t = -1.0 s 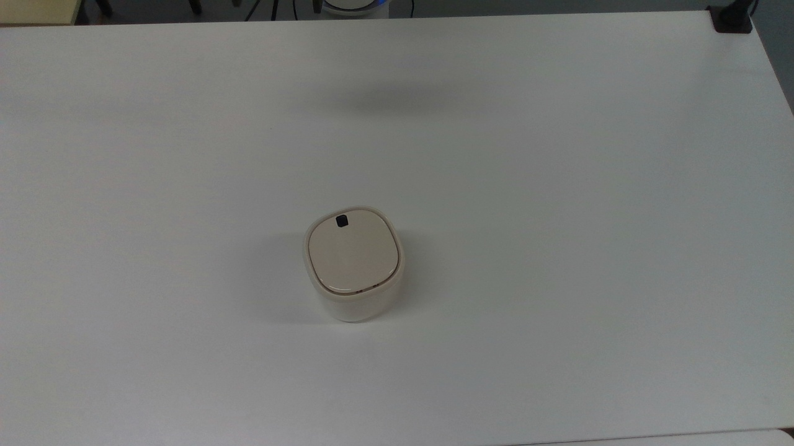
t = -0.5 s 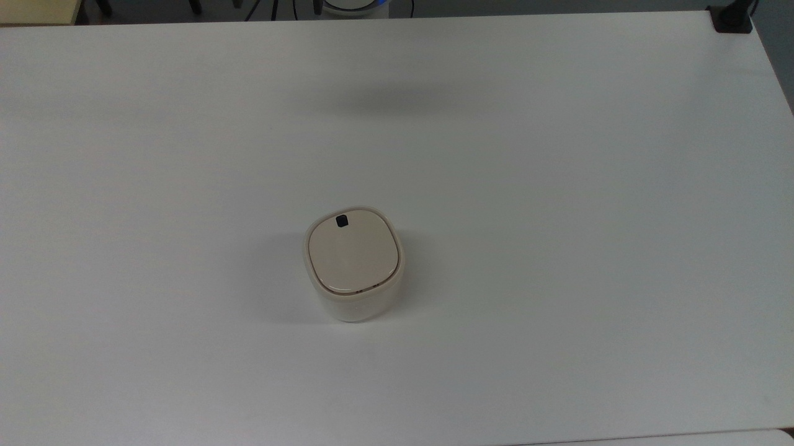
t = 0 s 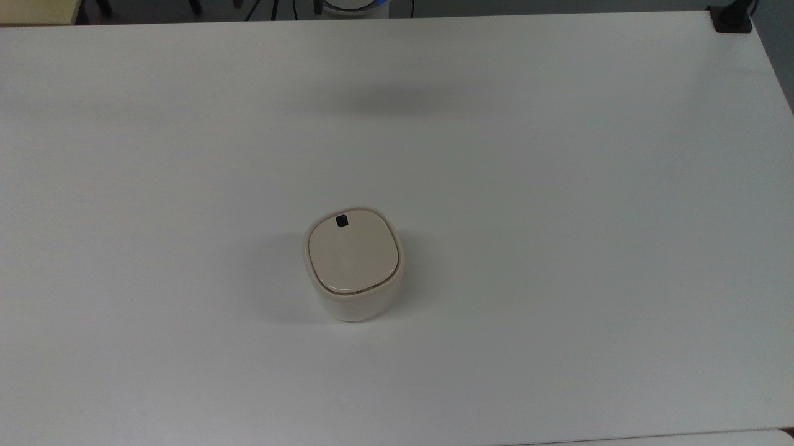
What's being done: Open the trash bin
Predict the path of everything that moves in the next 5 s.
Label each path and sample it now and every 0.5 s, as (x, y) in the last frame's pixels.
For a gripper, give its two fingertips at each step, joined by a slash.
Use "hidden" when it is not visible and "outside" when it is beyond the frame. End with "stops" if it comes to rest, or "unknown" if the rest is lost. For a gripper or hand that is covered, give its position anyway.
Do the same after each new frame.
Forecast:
gripper: (243, 7)/(315, 13) (245, 8)/(317, 13) (245, 10)/(317, 15) (247, 33)/(318, 27) (253, 46)/(321, 40) (282, 95)/(306, 96) (324, 155)/(324, 156) (330, 203)/(331, 203) (332, 219)/(333, 219) (333, 227)/(333, 227) (343, 227)/(343, 228)

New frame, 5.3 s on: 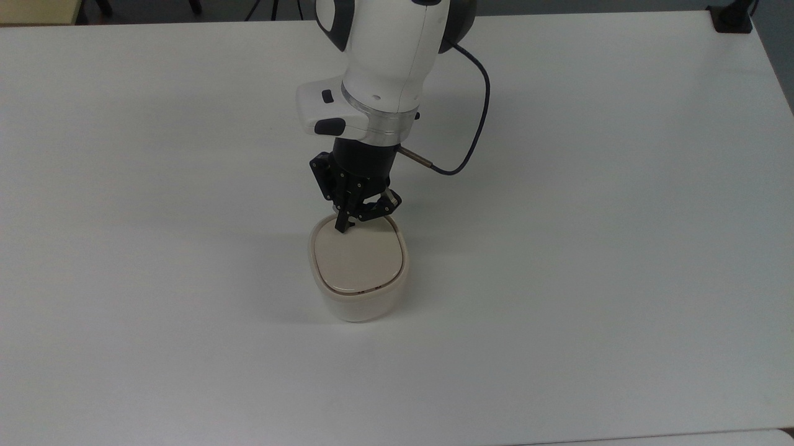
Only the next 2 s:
gripper: (343, 228)/(344, 228) (339, 222)/(340, 223) (312, 172)/(313, 172) (297, 85)/(304, 88) (257, 40)/(321, 54)

